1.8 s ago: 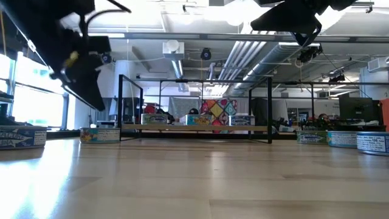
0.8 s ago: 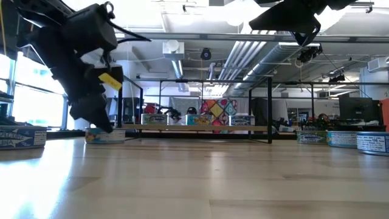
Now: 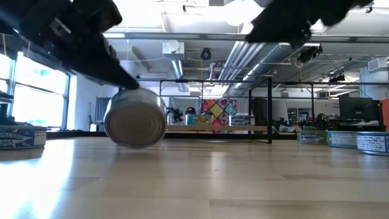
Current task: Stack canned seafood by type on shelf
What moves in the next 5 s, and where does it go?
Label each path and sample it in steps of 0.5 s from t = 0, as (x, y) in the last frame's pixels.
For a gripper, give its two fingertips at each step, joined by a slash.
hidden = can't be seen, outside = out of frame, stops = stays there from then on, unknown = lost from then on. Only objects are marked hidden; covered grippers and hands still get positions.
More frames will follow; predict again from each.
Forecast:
teal tuna can: (135, 118) (127, 136) (122, 143) (133, 143) (162, 137) (191, 128) (197, 125) (201, 121) (200, 115) (201, 110) (216, 94)
robot's left gripper: (139, 87)/(139, 87) (143, 82)/(143, 82) (95, 97)/(95, 97) (119, 130)/(101, 144) (153, 133)/(153, 133) (194, 108)/(194, 108) (205, 85)/(205, 85) (198, 59)/(192, 64) (203, 90)/(201, 94) (201, 78)/(198, 83) (221, 66)/(218, 71)
robot's right gripper: (250, 27)/(246, 42) (195, 105)/(193, 104) (158, 129)/(151, 117) (191, 98)/(182, 99) (207, 106)/(198, 89) (210, 137)/(196, 114) (202, 138)/(200, 128) (201, 129)/(202, 127) (197, 123)/(199, 121) (224, 129)/(223, 126) (245, 122)/(243, 118)

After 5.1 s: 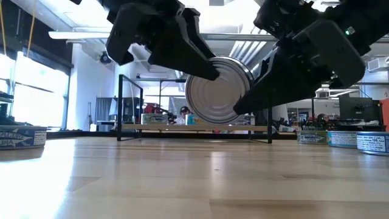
teal tuna can: (219, 91) (208, 90) (200, 94) (199, 106) (197, 114) (196, 119) stops
dark blue tuna can: (18, 137) (18, 137) (18, 137) (18, 137) (18, 137) (18, 137) (18, 137) (19, 137) (20, 137) (82, 139) (106, 140)
robot's left gripper: (222, 65)/(218, 70) (206, 69)/(199, 73) (203, 83)/(203, 90) (200, 96)/(200, 102) (202, 106)/(203, 115) (210, 83)/(214, 91) (167, 43)/(166, 44) (36, 61)/(30, 59) (11, 125)/(15, 127) (122, 101)/(123, 100) (112, 112)/(104, 116)
robot's right gripper: (242, 118)/(240, 115) (248, 134)/(248, 127) (253, 132)/(255, 125) (253, 131)/(254, 124) (253, 131)/(254, 124) (252, 131)/(254, 124) (248, 126)/(251, 121) (261, 107)/(265, 102) (259, 106)/(263, 101) (257, 104)/(262, 100) (253, 102)/(258, 99)

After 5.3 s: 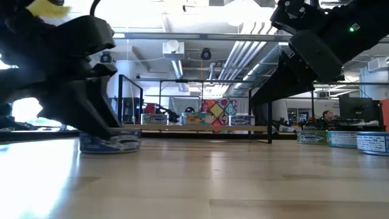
dark blue tuna can: (110, 140) (142, 129) (175, 118) (194, 106) (227, 96) (233, 103) (235, 115) (236, 119) stops
robot's left gripper: (113, 138)/(105, 144) (163, 106)/(163, 106) (185, 88)/(185, 88) (190, 78)/(190, 78) (171, 70)/(171, 70) (172, 76)/(172, 75) (172, 75)/(172, 75) (174, 72)/(174, 71) (177, 65)/(177, 65) stops
robot's right gripper: (252, 101)/(258, 98) (249, 76)/(233, 70) (213, 115)/(202, 95) (193, 123)/(189, 109) (236, 99)/(237, 93) (236, 110)/(237, 104) (242, 119)/(243, 108) (228, 94)/(233, 91) (226, 104)/(226, 103) (231, 117)/(231, 117) (224, 105)/(224, 105)

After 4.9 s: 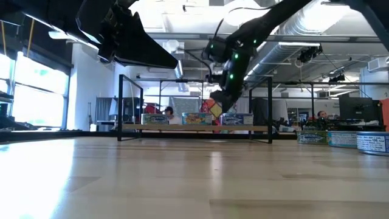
robot's left gripper: (177, 65)/(177, 65) (168, 59)/(169, 59) (174, 66)/(174, 66) (146, 31)/(146, 31) (10, 83)/(9, 83) (160, 65)/(160, 65) (200, 75)/(200, 75) (210, 43)/(210, 43) (214, 31)/(214, 31) (206, 64)/(206, 64) (198, 118)/(193, 122)
robot's right gripper: (224, 112)/(224, 112) (221, 85)/(221, 85) (228, 87)/(228, 87) (222, 114)/(222, 114) (223, 119)/(223, 119) (298, 90)/(298, 90) outside outside (295, 146)/(295, 146) (230, 78)/(230, 78) (284, 132)/(284, 132)

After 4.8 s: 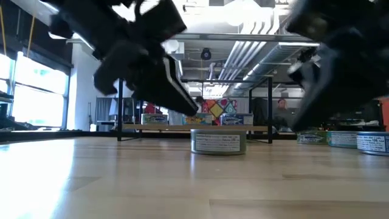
green tuna can: (218, 142) (195, 142) (172, 143) (158, 144) (158, 144) (163, 144) (165, 114) (162, 102) (159, 113) (156, 118) (152, 118)
robot's left gripper: (197, 112)/(195, 115) (203, 113)/(199, 114) (207, 132)/(204, 133) (193, 83)/(185, 85) (180, 122)/(174, 131) (172, 143)/(172, 144) (157, 98)/(157, 98) (167, 92)/(167, 92) (163, 112)/(163, 112) (147, 111)/(147, 114) (162, 82)/(166, 83)
robot's right gripper: (288, 127)/(288, 127) (263, 128)/(263, 128) (241, 153)/(241, 153) (241, 150)/(241, 150) (238, 147)/(238, 147) (238, 147)/(238, 147) (239, 147)/(239, 147) (240, 147)/(240, 147) (242, 148)/(242, 148) (243, 148)/(243, 148) (241, 145)/(241, 145)

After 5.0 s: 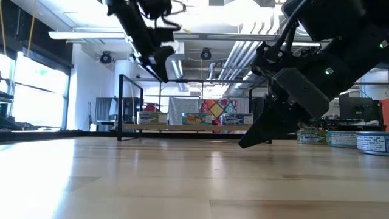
robot's left gripper: (162, 82)/(166, 83) (160, 111)/(161, 111) (164, 115)/(165, 115) (167, 113)/(168, 113) (167, 119)/(168, 119) (168, 116)/(169, 116) (176, 81)/(177, 81) (205, 72)/(205, 71) (211, 74)/(212, 74) (192, 96)/(192, 97) (178, 92)/(179, 93)
robot's right gripper: (241, 145)/(241, 145) (237, 143)/(237, 143) (238, 144)/(238, 144) (239, 145)/(239, 145) (239, 145)/(239, 145) (239, 146)/(239, 146) (239, 145)/(239, 145) (258, 143)/(258, 143) (266, 106)/(266, 106) (217, 98)/(219, 98) (188, 104)/(191, 105)

